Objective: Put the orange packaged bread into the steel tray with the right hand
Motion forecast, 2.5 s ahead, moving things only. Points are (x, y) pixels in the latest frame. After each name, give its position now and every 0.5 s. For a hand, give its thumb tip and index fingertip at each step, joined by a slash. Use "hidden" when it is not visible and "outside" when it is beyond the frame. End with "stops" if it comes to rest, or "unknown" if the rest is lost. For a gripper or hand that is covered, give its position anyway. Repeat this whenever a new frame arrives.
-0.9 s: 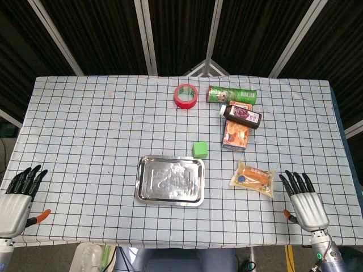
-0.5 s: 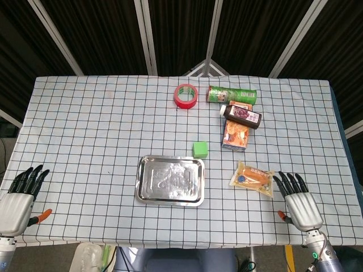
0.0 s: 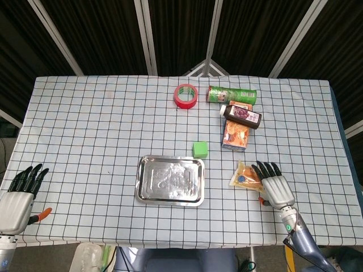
orange packaged bread: (253, 179) (252, 181) (235, 183) (195, 183) (164, 180) (166, 180)
right hand: (259, 198)/(252, 165) (257, 195)/(250, 169) (240, 194)/(233, 170) (200, 193)/(191, 169) (169, 194)/(159, 167) (169, 193)/(163, 160)

